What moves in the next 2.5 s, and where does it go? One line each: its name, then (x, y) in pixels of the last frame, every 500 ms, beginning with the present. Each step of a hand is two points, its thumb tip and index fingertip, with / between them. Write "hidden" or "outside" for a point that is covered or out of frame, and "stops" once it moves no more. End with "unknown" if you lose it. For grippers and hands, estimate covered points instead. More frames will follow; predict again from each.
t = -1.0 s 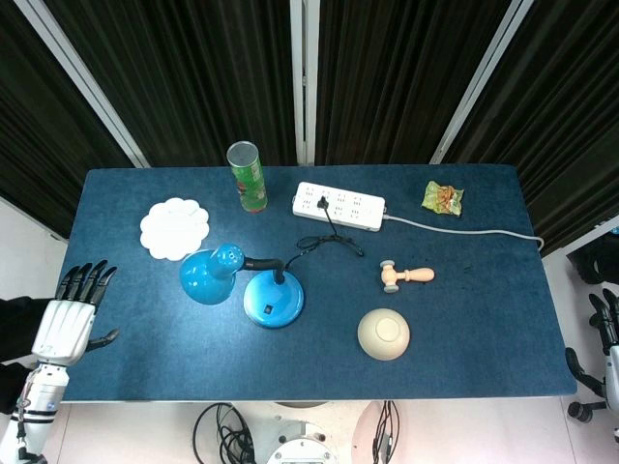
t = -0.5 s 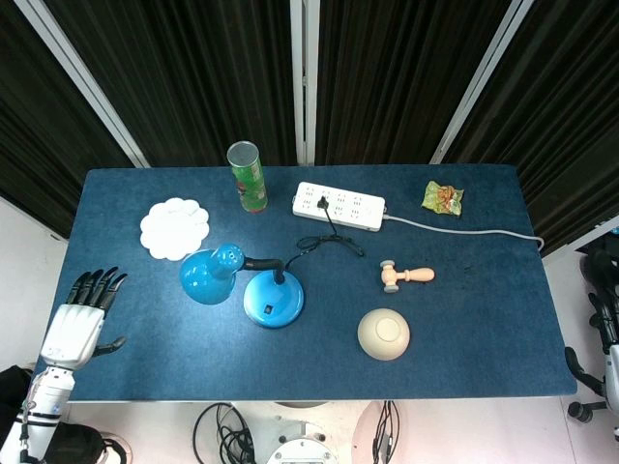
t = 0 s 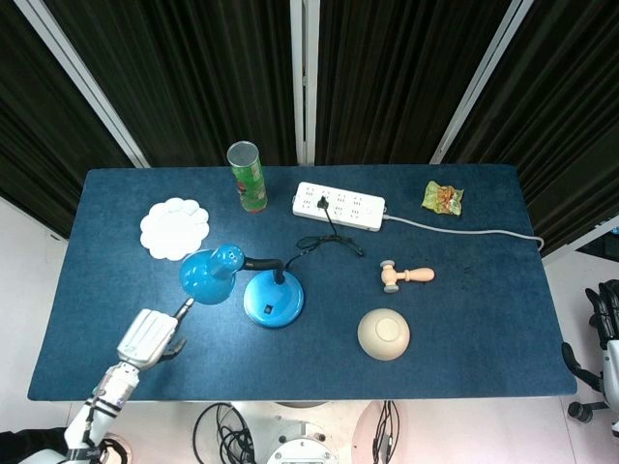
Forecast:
left robot hand: (185, 339)/(192, 300) (223, 338)/(242, 302) (237, 342)/(260, 310) (241, 343)/(269, 310) stops
right robot hand: (564, 343)/(587, 289) (570, 346)/(596, 292) (574, 347)/(598, 293) stops

